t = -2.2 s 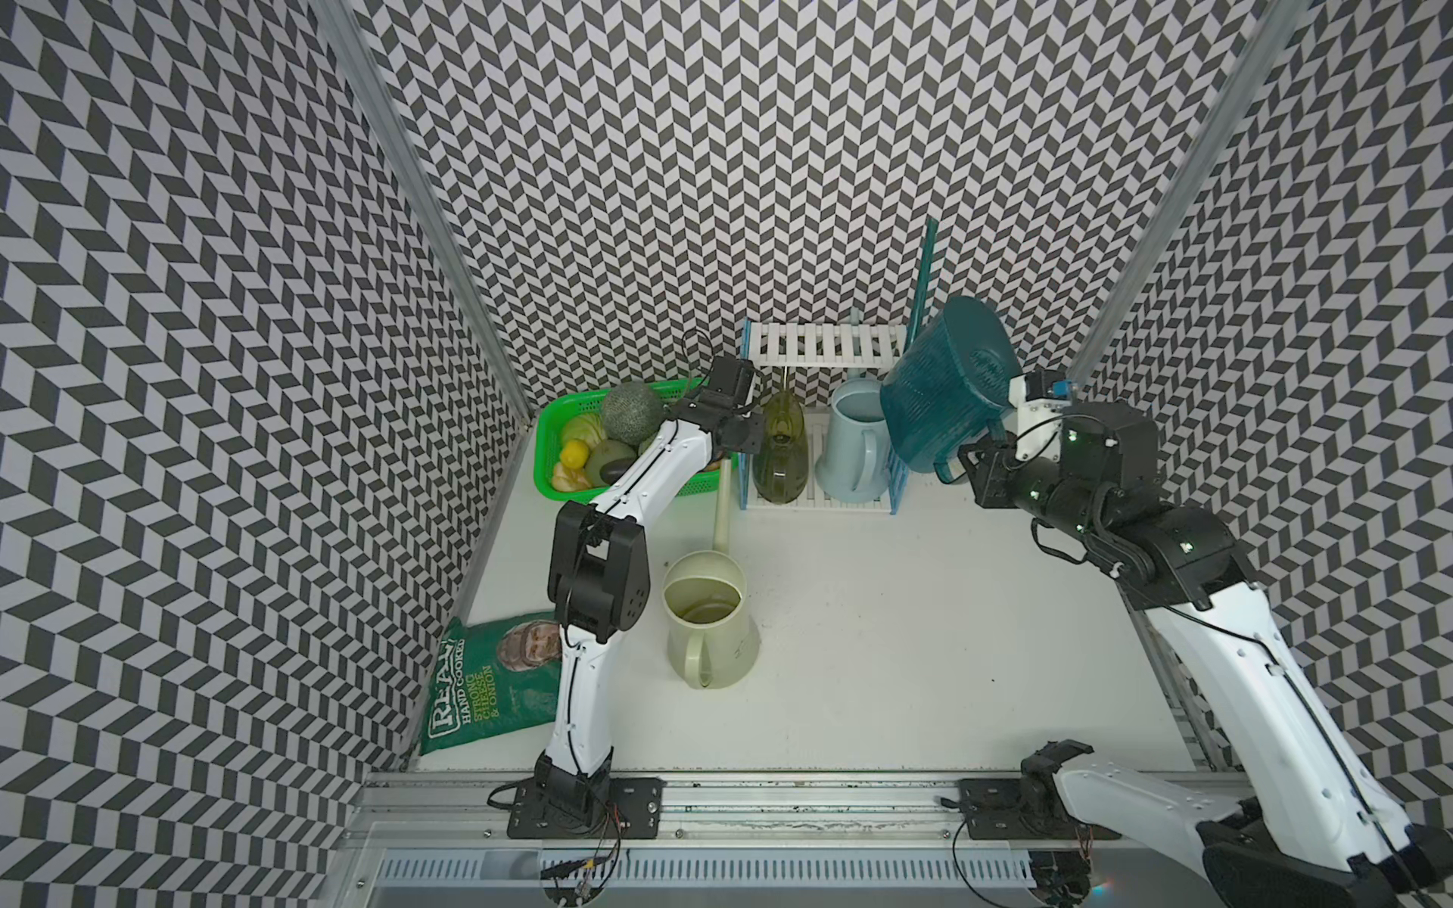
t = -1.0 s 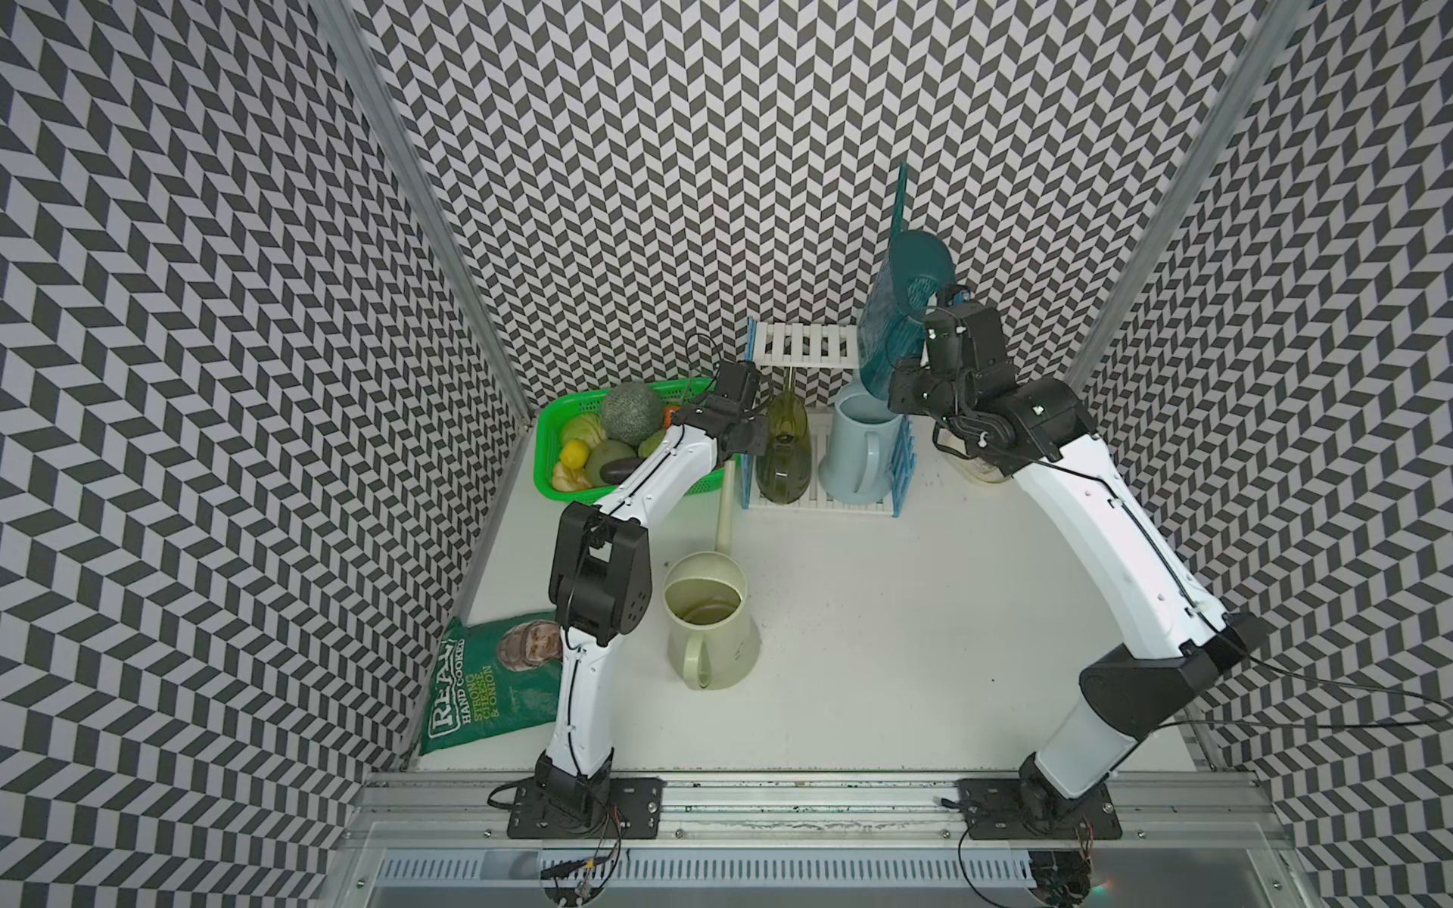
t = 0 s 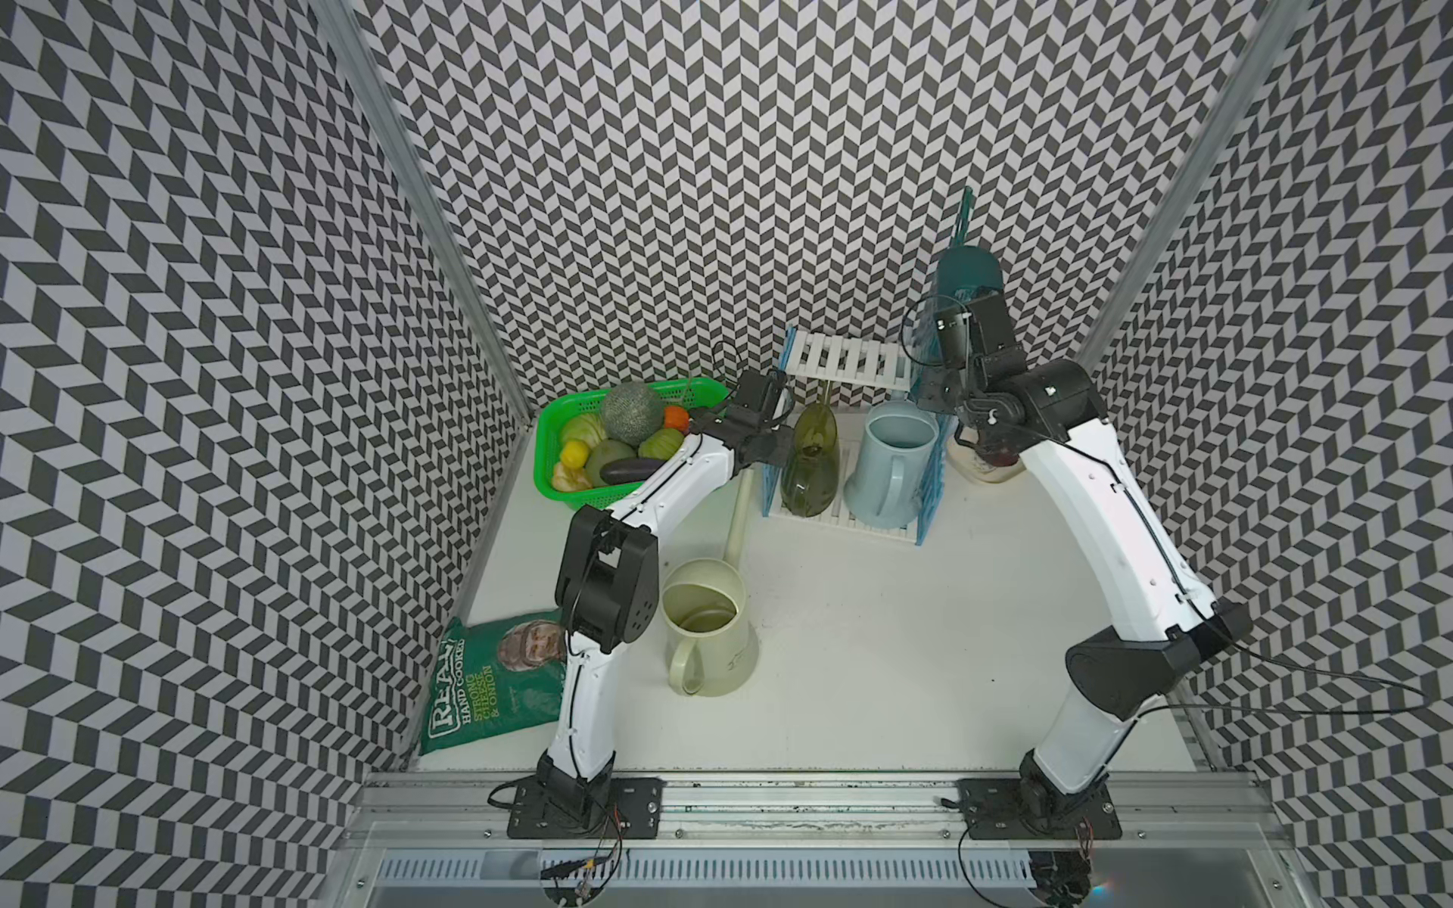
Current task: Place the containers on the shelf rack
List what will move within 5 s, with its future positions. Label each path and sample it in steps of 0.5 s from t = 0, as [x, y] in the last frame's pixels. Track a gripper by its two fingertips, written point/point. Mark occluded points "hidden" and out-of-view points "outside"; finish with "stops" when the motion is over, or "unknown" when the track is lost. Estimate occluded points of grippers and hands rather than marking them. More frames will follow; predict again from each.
cream watering can: [711, 624] [711, 624] [711, 624] [711, 624] [711, 624] [711, 624] [711, 624] [711, 624] [711, 624] [711, 629] [682, 598]
robot's left gripper: [773, 441]/[780, 443] [775, 442]/[782, 444] [775, 442]/[782, 444] [776, 442]/[784, 444] [776, 445]/[785, 449] [772, 430]/[792, 437] [758, 404]/[793, 420] [657, 403]/[708, 434] [551, 493]/[607, 507] [550, 502]/[605, 514] [552, 506]/[604, 521]
robot's right gripper: [947, 376]/[963, 379] [940, 367]/[955, 370] [939, 366]/[955, 369] [929, 363]/[955, 368] [921, 360]/[961, 369] [942, 354]/[991, 366] [940, 367]/[997, 378] [906, 377]/[958, 371] [723, 617]/[754, 551] [689, 605]/[719, 555] [672, 553]/[705, 519]

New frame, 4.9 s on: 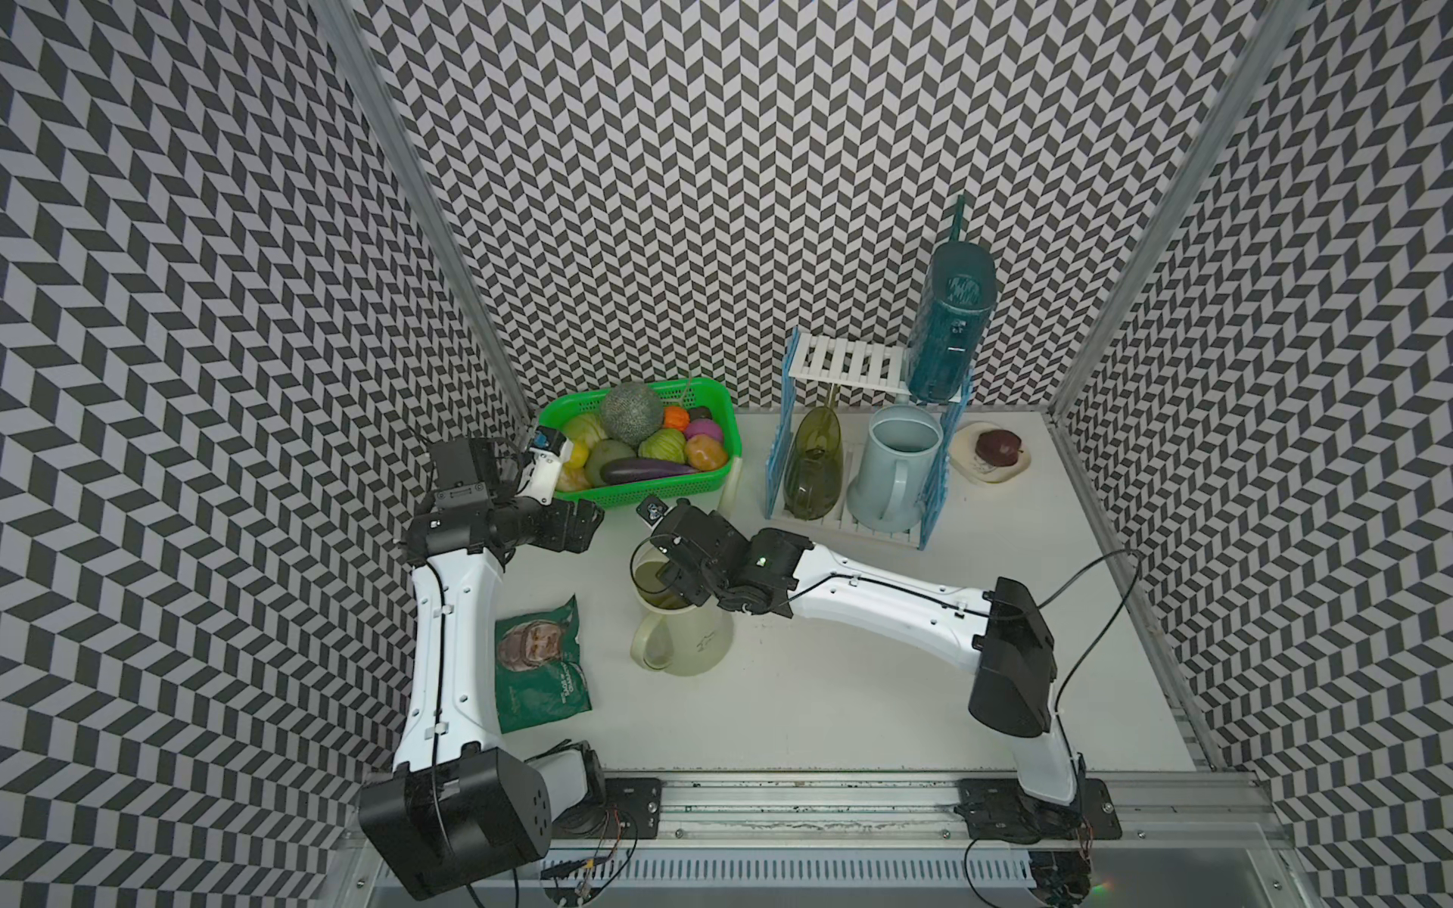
cream watering can: [683, 606] [674, 563] [674, 563] [680, 557] [661, 553] [614, 493] [720, 382] [796, 324] [825, 307] [842, 303] [841, 313]
robot's left gripper: [548, 501]/[601, 515] [567, 526]/[612, 554] [610, 544]/[636, 583] [636, 543]/[644, 556] [620, 547]/[627, 556] [560, 502]/[570, 508] [653, 362]/[665, 369] [802, 318]/[815, 322] [810, 298]/[823, 301] stops
robot's right gripper: [674, 563]/[706, 527] [676, 518]/[711, 494] [677, 518]/[711, 495] [664, 522]/[705, 494] [653, 494]/[704, 458] [798, 510]/[861, 470] [930, 489]/[999, 489] [957, 507]/[1023, 515] [956, 508]/[1016, 515] [952, 490]/[992, 496] [941, 489]/[971, 495]

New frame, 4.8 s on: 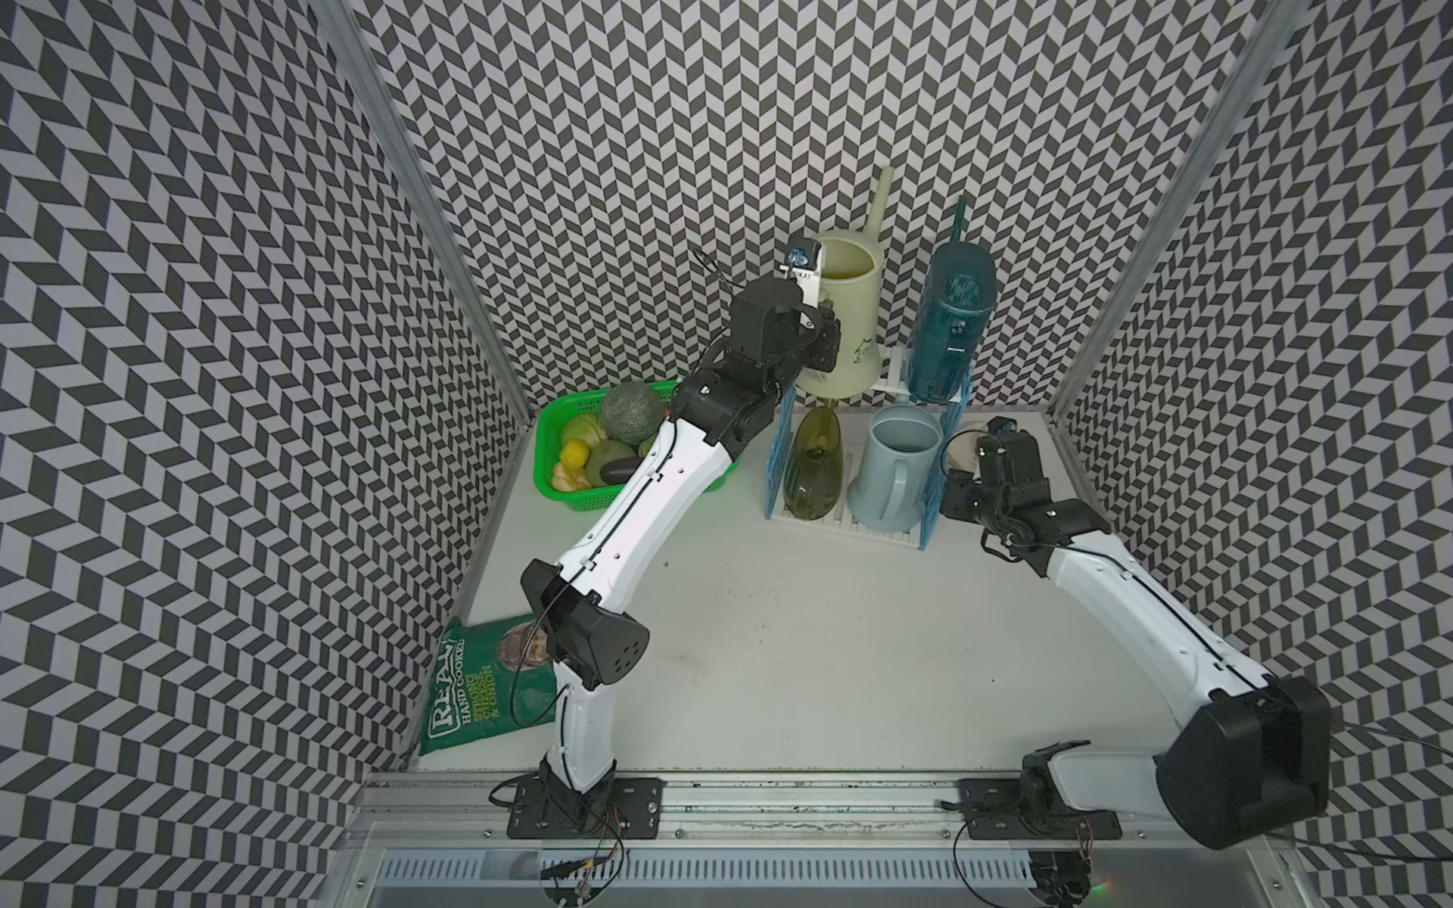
robot's left gripper: [813, 301]/[827, 304] [815, 304]/[828, 306] [813, 299]/[827, 302] [805, 295]/[819, 296] [803, 299]/[816, 300] [808, 305]/[822, 307] [805, 301]/[823, 303] [798, 298]/[832, 302] [747, 299]/[803, 309] [547, 426]/[618, 429] [591, 528]/[647, 531]
robot's right gripper: [947, 484]/[981, 490] [934, 493]/[952, 496] [935, 494]/[942, 495] [922, 499]/[929, 500] [917, 504]/[923, 505] [917, 506]/[923, 507] [909, 503]/[927, 506] [909, 490]/[940, 495] [926, 477]/[979, 486] [989, 500]/[1051, 515] [970, 532]/[1026, 540]

